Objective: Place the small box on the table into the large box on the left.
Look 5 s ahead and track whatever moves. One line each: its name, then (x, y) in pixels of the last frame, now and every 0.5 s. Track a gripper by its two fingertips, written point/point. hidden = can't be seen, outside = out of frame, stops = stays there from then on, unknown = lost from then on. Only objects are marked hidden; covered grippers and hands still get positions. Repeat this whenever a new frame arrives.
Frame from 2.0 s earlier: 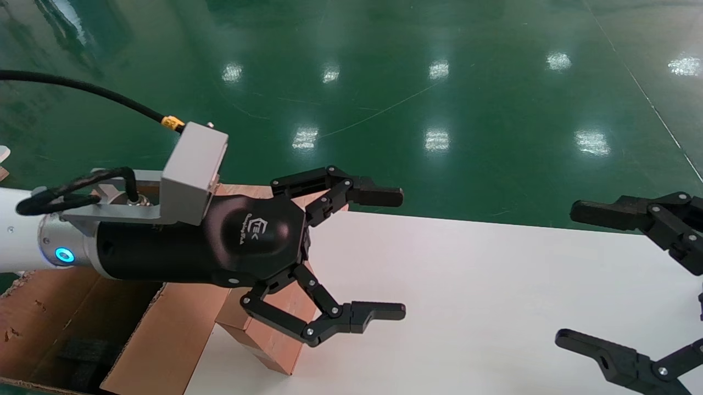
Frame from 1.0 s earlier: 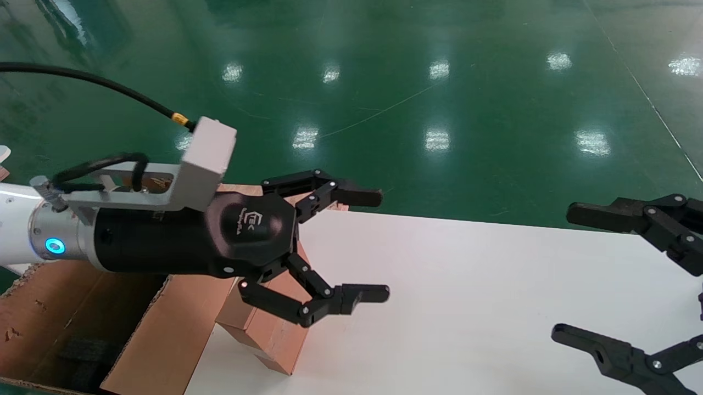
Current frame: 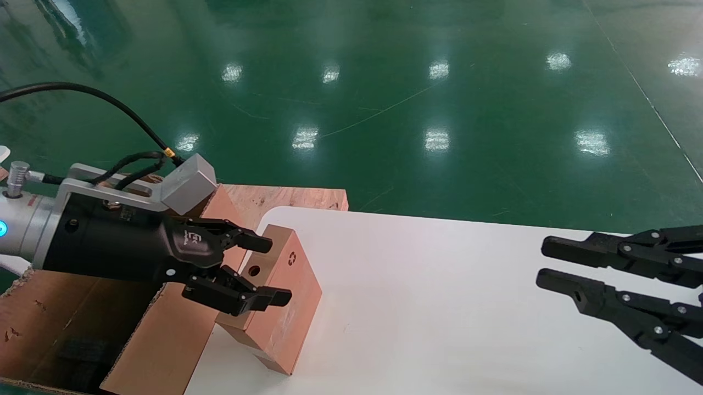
small cardboard box: (270, 300) (270, 300) (270, 300) (270, 300) (270, 300) (271, 300) (271, 300) (271, 300) (272, 300) (268, 307) (209, 271)
left gripper: (271, 245)/(291, 297) (254, 241)/(279, 284) (245, 251)/(272, 294) (248, 256)/(275, 297) (254, 262)/(281, 298) (263, 267)/(289, 298) (266, 269)/(292, 298) (265, 270)/(289, 300) (261, 275)/(284, 302) (251, 275)/(266, 301) (188, 239)/(205, 264)
right gripper: (543, 246)/(537, 278) (542, 257)/(539, 266) (542, 257)/(539, 266) (542, 257)/(539, 266) (542, 257)/(539, 266) (542, 257)/(539, 266) (542, 255)/(539, 267) (543, 244)/(537, 278) (554, 224)/(542, 308) (567, 212)/(553, 330) (570, 211)/(555, 335)

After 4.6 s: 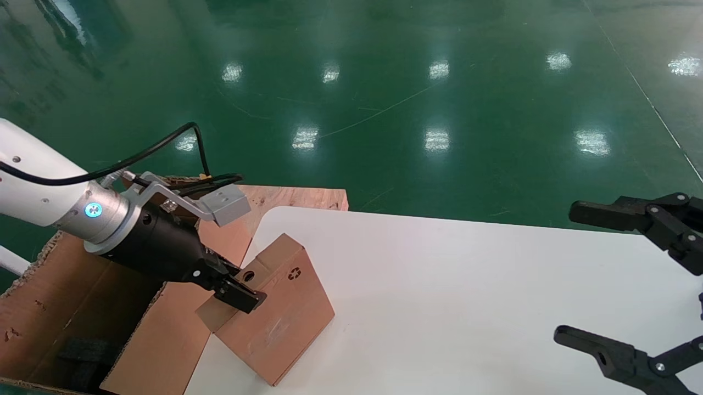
small cardboard box: (267, 308) (195, 261) (122, 214) (93, 238) (89, 273) (83, 282) (80, 287) (78, 289) (76, 292) (100, 287) (83, 293)
left gripper: (248, 275)/(263, 301) (173, 230)/(191, 254) (98, 185)/(120, 208) (68, 210)/(92, 233) (63, 244)/(87, 266) (55, 255)/(80, 277) (51, 261)/(74, 283) (47, 262)/(70, 285) (44, 263)/(66, 286) (76, 256)/(98, 282) (56, 262)/(78, 287)

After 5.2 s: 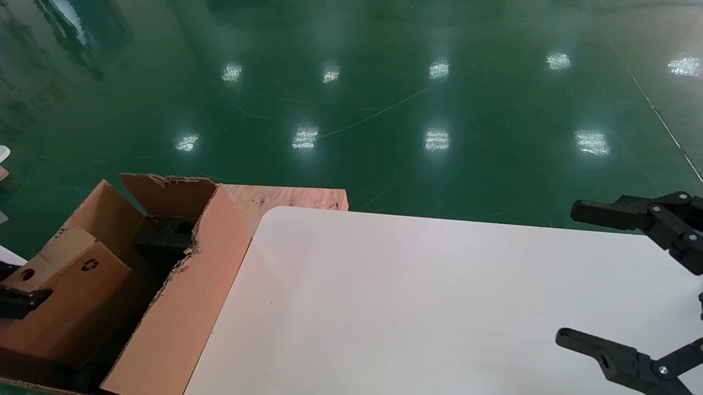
small cardboard box: (63, 302) (69, 303) (93, 300) (81, 302) (71, 302) (70, 301) (74, 299) (73, 302) (73, 305) (82, 297) (97, 270)
left gripper: (31, 270)/(52, 293) (35, 272)/(57, 295) (67, 268)/(89, 295) (50, 270)/(72, 295) (37, 272)/(59, 295) (36, 270)/(58, 294) (39, 269)/(61, 293) (39, 272)/(62, 296) (40, 274)/(63, 299) (52, 264)/(74, 289) (67, 235)/(89, 261)

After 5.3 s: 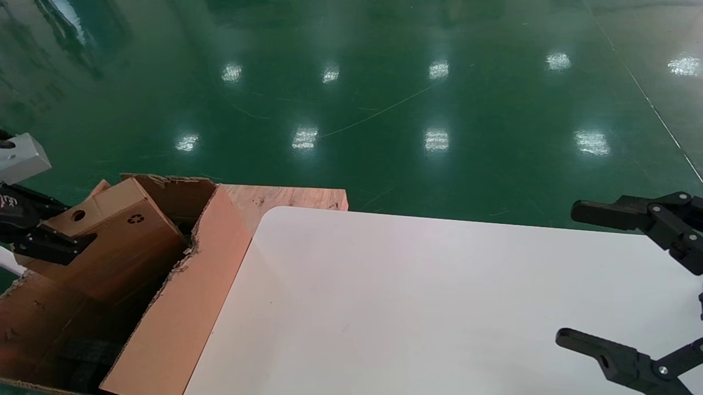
small cardboard box: (105, 246) (91, 265) (80, 274) (71, 275) (65, 274) (59, 272) (53, 269) (46, 267) (41, 262) (44, 271) (45, 284)
left gripper: (75, 210)/(97, 236) (60, 228)/(82, 254) (48, 240)/(70, 264) (39, 245)/(61, 267) (33, 244)/(54, 265) (26, 242)/(48, 263) (20, 240)/(42, 260) (13, 238)/(35, 259) (10, 236)/(32, 257) (13, 246)/(35, 267) (11, 262)/(33, 283)

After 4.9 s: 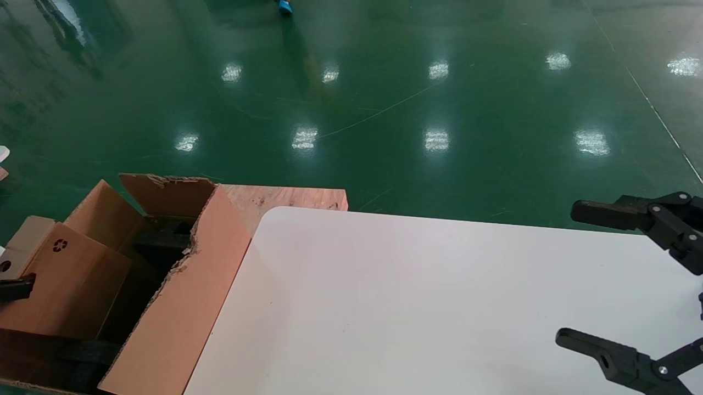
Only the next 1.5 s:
small cardboard box: (46, 283) (42, 290) (62, 291) (116, 303)
left gripper: (13, 260)/(35, 281) (3, 271)/(24, 292) (0, 261)/(35, 291) (0, 255)/(38, 292)

